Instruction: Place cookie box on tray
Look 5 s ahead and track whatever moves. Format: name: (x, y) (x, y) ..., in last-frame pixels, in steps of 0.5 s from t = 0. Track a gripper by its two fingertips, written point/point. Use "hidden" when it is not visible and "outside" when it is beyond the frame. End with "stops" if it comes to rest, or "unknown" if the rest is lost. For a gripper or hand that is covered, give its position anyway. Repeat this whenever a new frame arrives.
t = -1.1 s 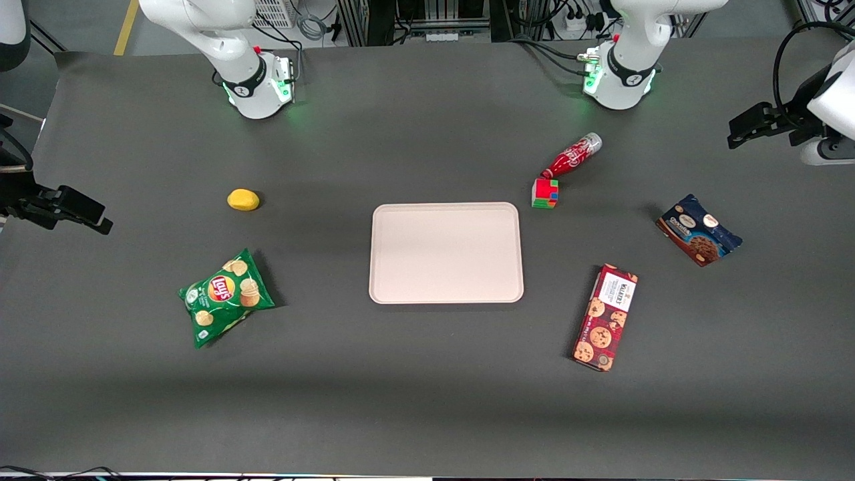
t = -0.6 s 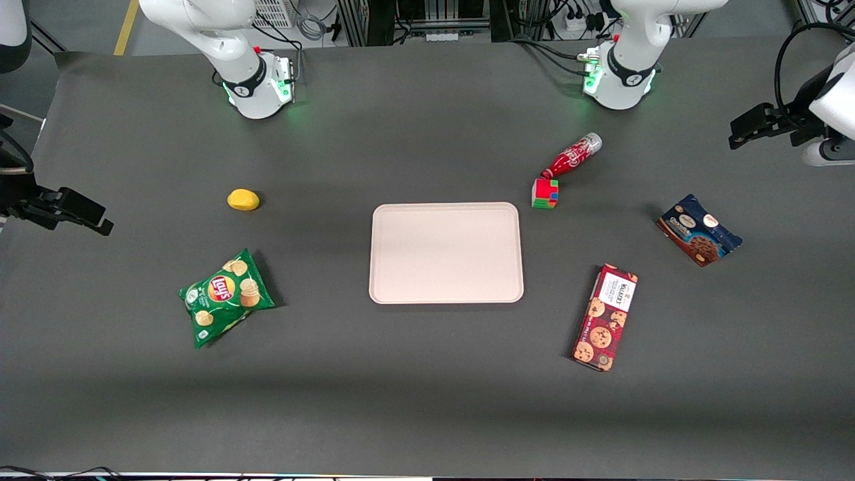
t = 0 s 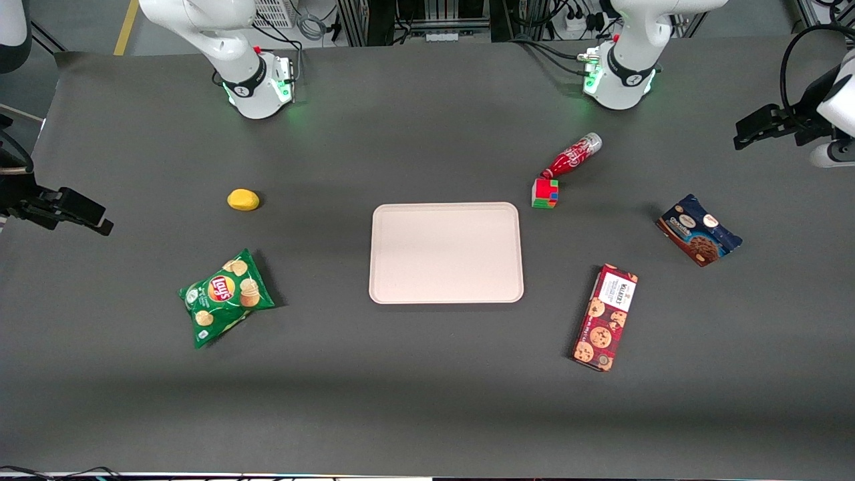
blue cookie box: (699, 230) (699, 230) (699, 230) (699, 230) (699, 230) (699, 230) (699, 230) (705, 232) (721, 204) (640, 171) (542, 226)
right gripper: (736, 147)/(737, 126) (752, 146)/(756, 127) (773, 145)/(771, 135) (759, 192)/(753, 184) (715, 229)/(709, 220) (709, 230)/(702, 219) (707, 231)/(699, 218) (709, 231)/(703, 219) (729, 203)/(723, 191) (647, 163)/(641, 148) (548, 227)/(545, 214)

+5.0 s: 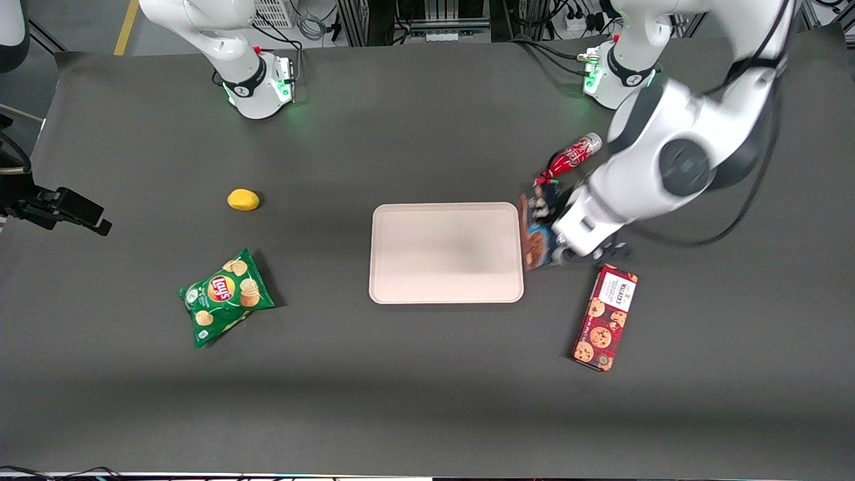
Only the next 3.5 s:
blue cookie box: (542, 226) (508, 242) stops
right gripper: (548, 227)/(545, 214) (508, 242)/(506, 230) (505, 240)/(504, 228) (503, 242)/(502, 231) (545, 230)/(543, 218) (680, 165)/(678, 147) (719, 119)/(719, 96) (725, 112)/(725, 88)

